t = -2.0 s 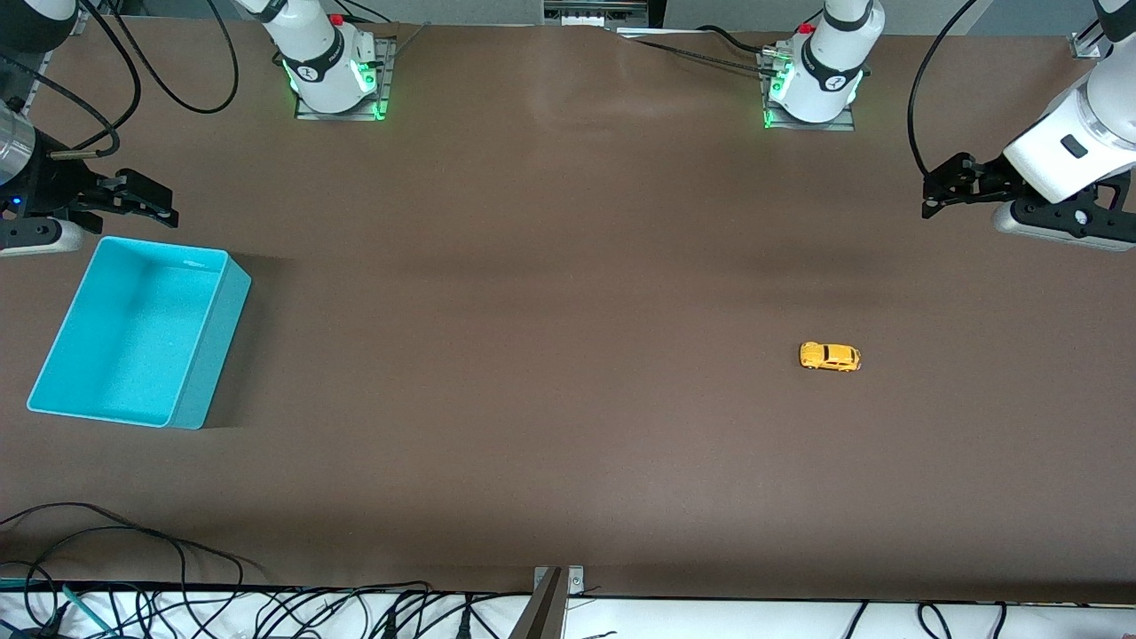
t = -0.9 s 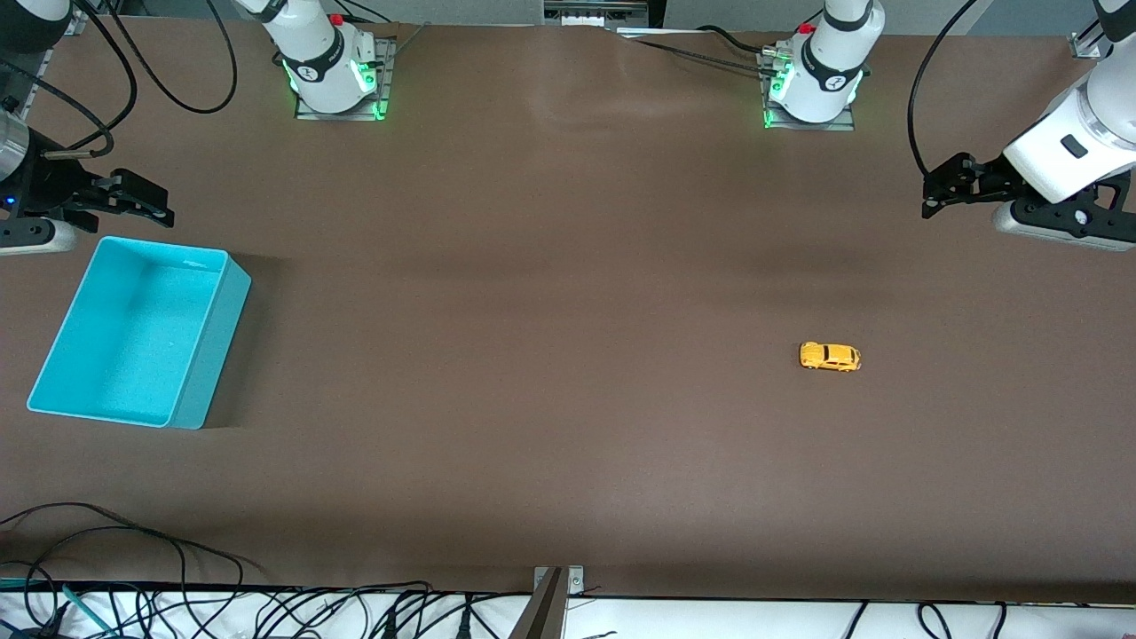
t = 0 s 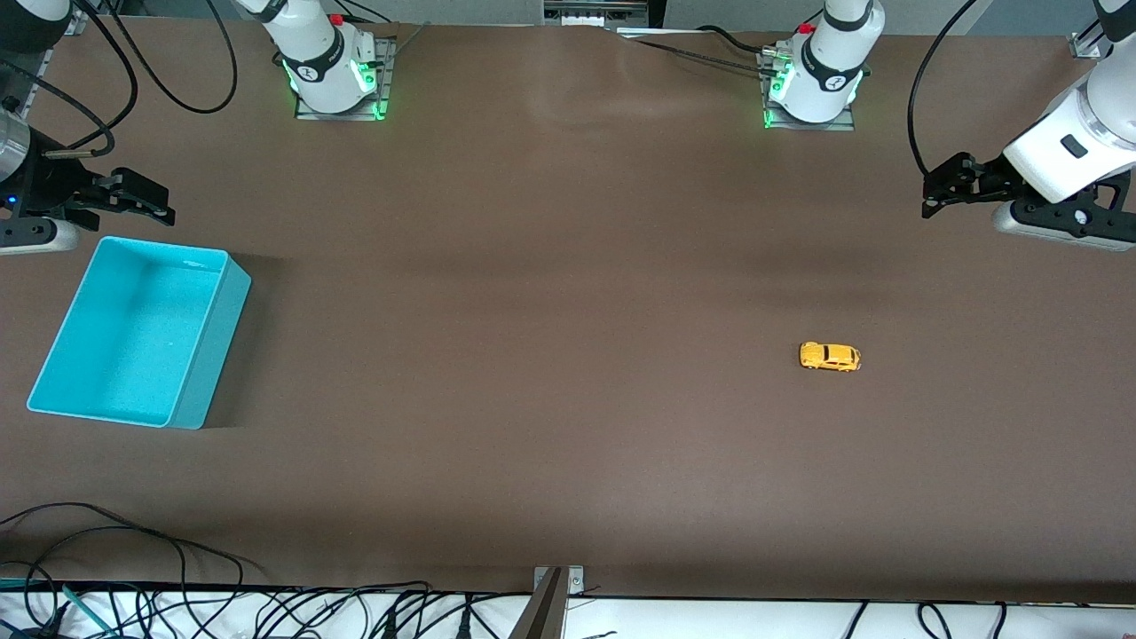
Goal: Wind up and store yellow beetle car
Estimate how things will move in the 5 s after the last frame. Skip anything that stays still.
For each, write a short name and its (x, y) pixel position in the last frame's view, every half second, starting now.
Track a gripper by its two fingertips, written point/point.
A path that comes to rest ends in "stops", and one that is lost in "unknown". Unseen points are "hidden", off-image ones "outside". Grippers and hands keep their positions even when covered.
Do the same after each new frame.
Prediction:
robot's left gripper: (927, 211)/(999, 223) (927, 209)/(998, 222) (927, 209)/(998, 222) (927, 209)/(998, 222) (926, 204)/(996, 224) (908, 213)/(967, 249) (886, 262)/(929, 307) (869, 300)/(894, 350) (850, 330)/(861, 377) (841, 328)/(847, 374) (837, 330)/(843, 375)

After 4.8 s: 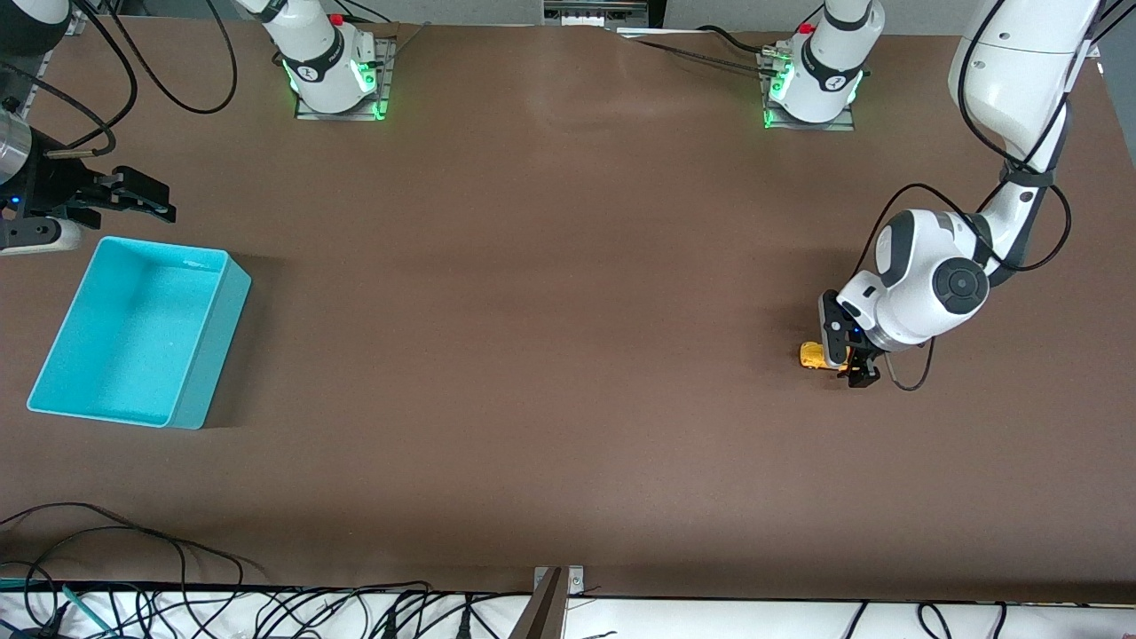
yellow beetle toy car: (829, 357) (829, 357) (827, 355) (835, 355) (872, 357) (926, 358) (967, 357) (970, 357) (950, 356) (822, 353) (550, 343)
robot's left gripper: (839, 330)/(844, 375) (834, 332)/(838, 373) (831, 344)/(833, 365) (838, 344)/(839, 366) (874, 347)/(876, 368) (932, 349)/(935, 370) (973, 348)/(977, 369) (979, 348)/(984, 369) (976, 340)/(983, 371) (1002, 340)/(1008, 388) (1017, 326)/(1028, 378)

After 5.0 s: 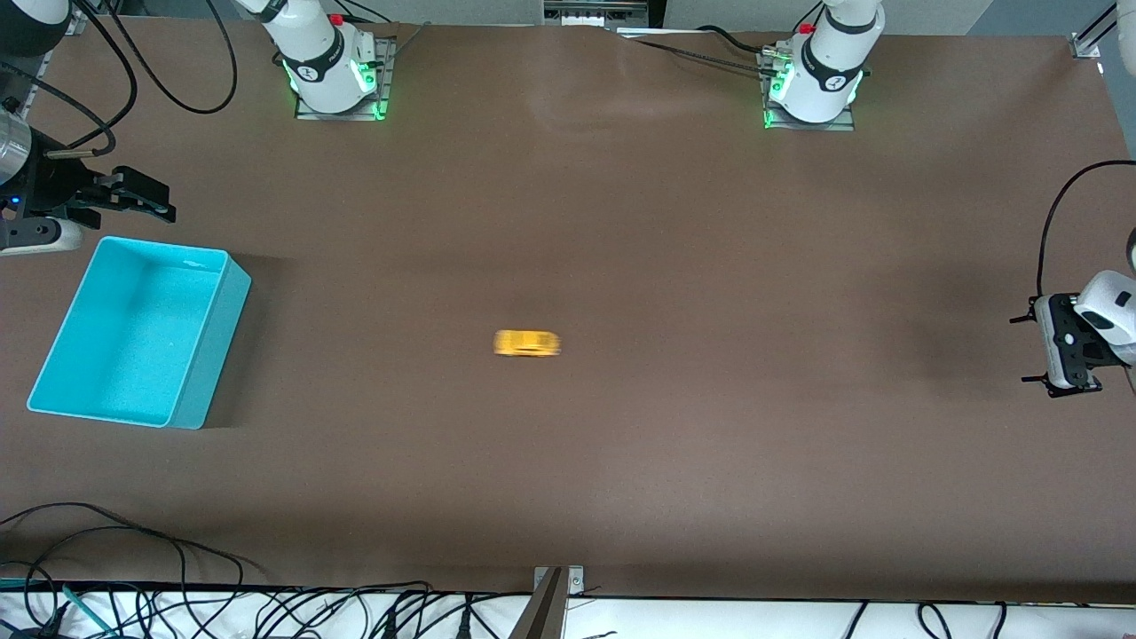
yellow beetle toy car: (527, 343) (412, 343) (297, 344) (282, 344) stops
robot's left gripper: (1018, 324)/(1029, 377) (1026, 304)/(1040, 362) (1009, 285)/(1031, 341) (971, 268)/(1009, 319) (938, 258)/(992, 303) (942, 232)/(1014, 258) (933, 203)/(1005, 211) (922, 200)/(993, 208) (928, 197)/(998, 204) stops
robot's right gripper: (101, 222)/(169, 216) (101, 222)/(169, 216) (101, 222)/(169, 216) (111, 229)/(178, 222) (132, 259)/(196, 251) (163, 306)/(223, 293) (202, 324)/(256, 308) (240, 344)/(281, 309) (256, 363)/(281, 321) (263, 370)/(284, 327) (272, 367)/(288, 333)

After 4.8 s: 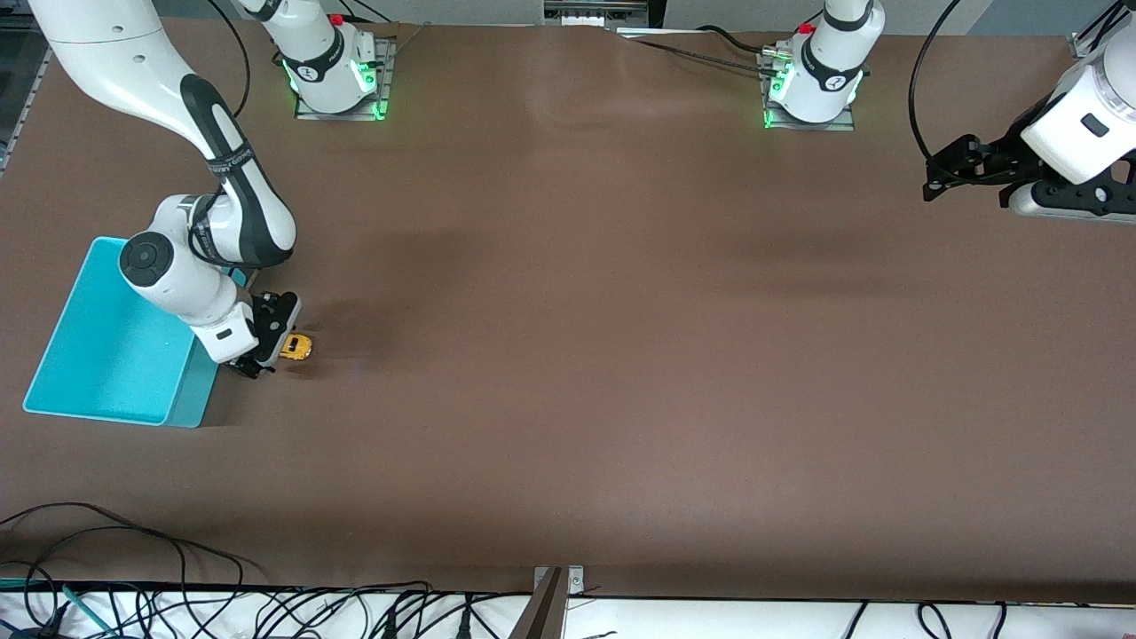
yellow beetle toy car: (282, 344) (281, 349) (275, 338) (259, 311) (202, 292) (152, 279) (132, 282) (141, 294) (151, 306) stops
robot's right gripper: (268, 368)/(287, 329) (277, 362)/(287, 341) (277, 351)/(285, 329) (257, 320)/(264, 297) (204, 301)/(205, 277) (153, 289)/(148, 267) (139, 289)/(130, 270) (158, 314)/(148, 297) (167, 319)/(157, 303) (167, 317)/(153, 291) (155, 320)/(138, 284)

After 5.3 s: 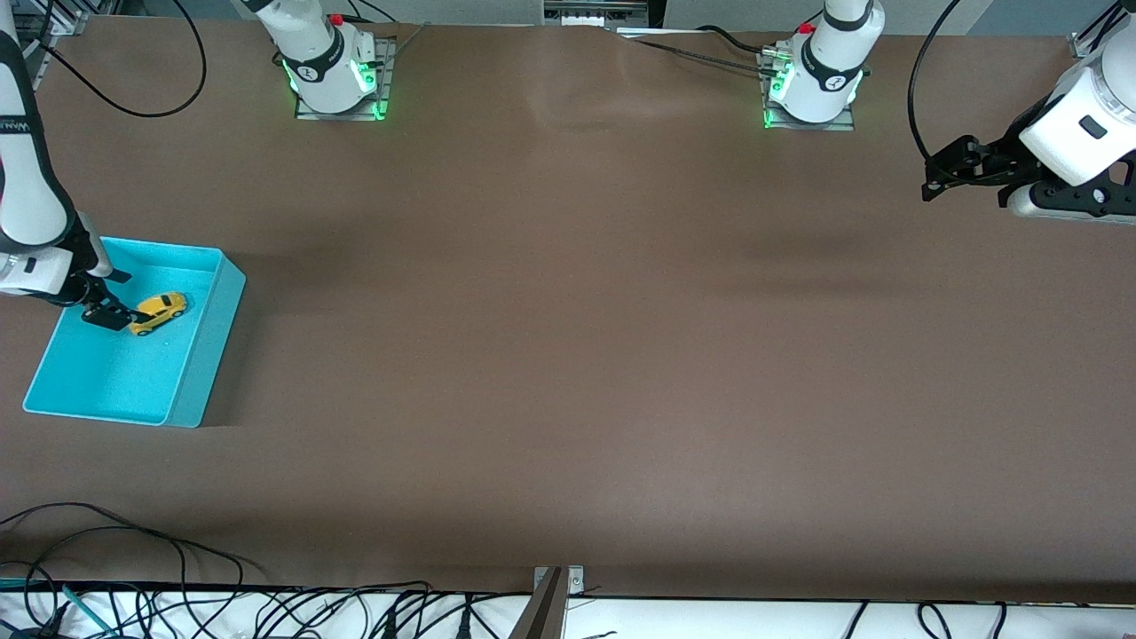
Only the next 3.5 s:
robot's right gripper: (145, 317)/(128, 280) (126, 312)/(117, 267) (115, 310)/(132, 256) (119, 285)/(168, 237) (146, 257)/(211, 229) (138, 240)/(207, 225) (135, 219)/(205, 207) (135, 214)/(204, 202)

